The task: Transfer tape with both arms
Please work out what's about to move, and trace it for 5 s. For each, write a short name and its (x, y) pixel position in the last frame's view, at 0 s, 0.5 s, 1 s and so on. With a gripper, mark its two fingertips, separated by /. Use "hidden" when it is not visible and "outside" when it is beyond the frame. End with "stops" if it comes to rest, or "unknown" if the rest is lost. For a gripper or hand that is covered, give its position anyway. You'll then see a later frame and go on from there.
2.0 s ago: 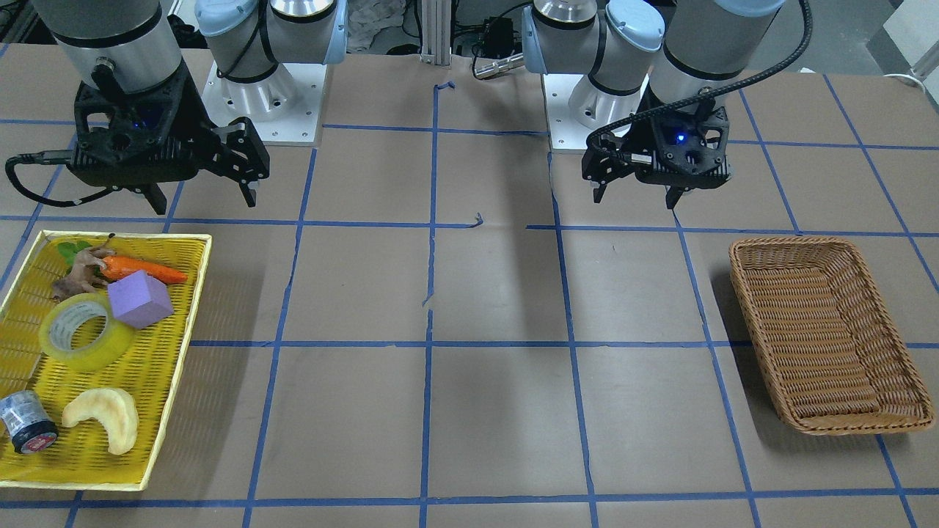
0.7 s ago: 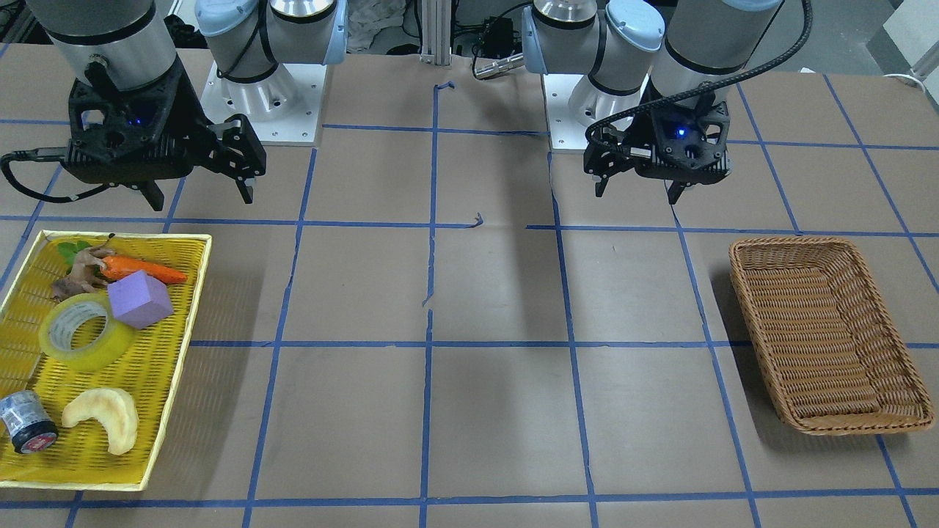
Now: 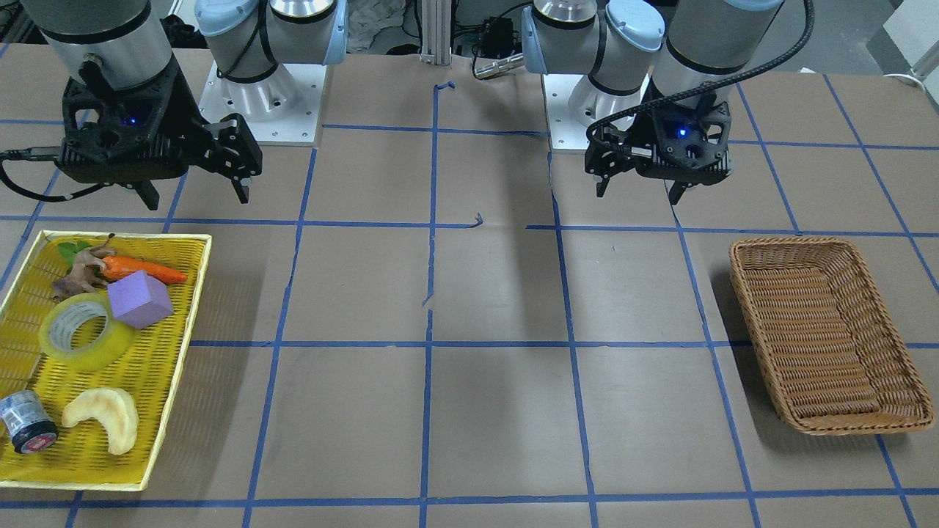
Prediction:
yellow tape roll: (85, 331) (85, 331) (85, 331) (85, 331) (85, 331) (85, 331) (95, 338) (131, 361) (166, 383) (232, 395) (340, 394)
robot's right gripper: (243, 201)/(161, 207) (235, 201)/(153, 207) (201, 217)/(119, 224) (86, 266)/(5, 291) (37, 318)/outside (74, 338)/(27, 362) (73, 347)/(55, 356) (42, 355)/(27, 362) (46, 387)/(29, 395) (242, 424)/(227, 430) (376, 415)/(363, 419)

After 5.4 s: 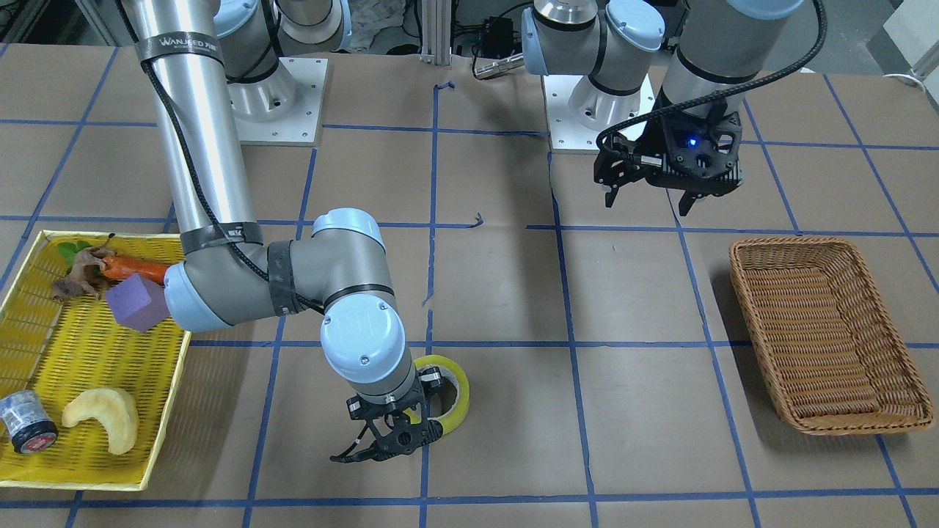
yellow tape roll: (433, 393) (437, 396) (437, 396) (437, 396) (437, 396) (435, 395) (431, 392) (501, 376) (671, 342) (840, 308) (844, 309)
robot's left gripper: (677, 213)/(610, 206) (682, 228)/(615, 222) (656, 255)/(591, 249) (589, 339)/(528, 332) (519, 379)/(463, 372) (492, 395)/(442, 388) (466, 398)/(449, 397) (495, 399)/(481, 397) (706, 376)/(689, 374) (897, 323)/(880, 320) (885, 315)/(872, 313)
robot's right gripper: (408, 403)/(396, 407) (420, 400)/(392, 409) (401, 332)/(334, 349) (320, 224)/(245, 232) (304, 198)/(231, 200) (288, 199)/(213, 198) stops

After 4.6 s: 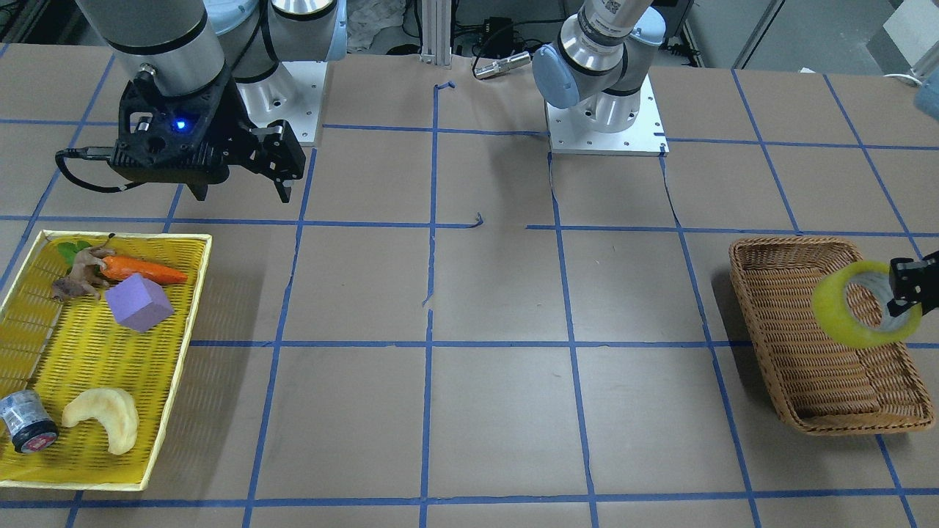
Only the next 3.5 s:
yellow tape roll: (864, 304) (841, 310) (831, 314) (823, 318) (814, 321) stops
robot's left gripper: (906, 315)/(890, 313) (878, 318)/(866, 316) (870, 322)/(846, 319) (910, 304)/(856, 300) (905, 261)/(838, 266) (785, 237)/(711, 244) (680, 224)/(606, 222) (663, 219)/(591, 216)

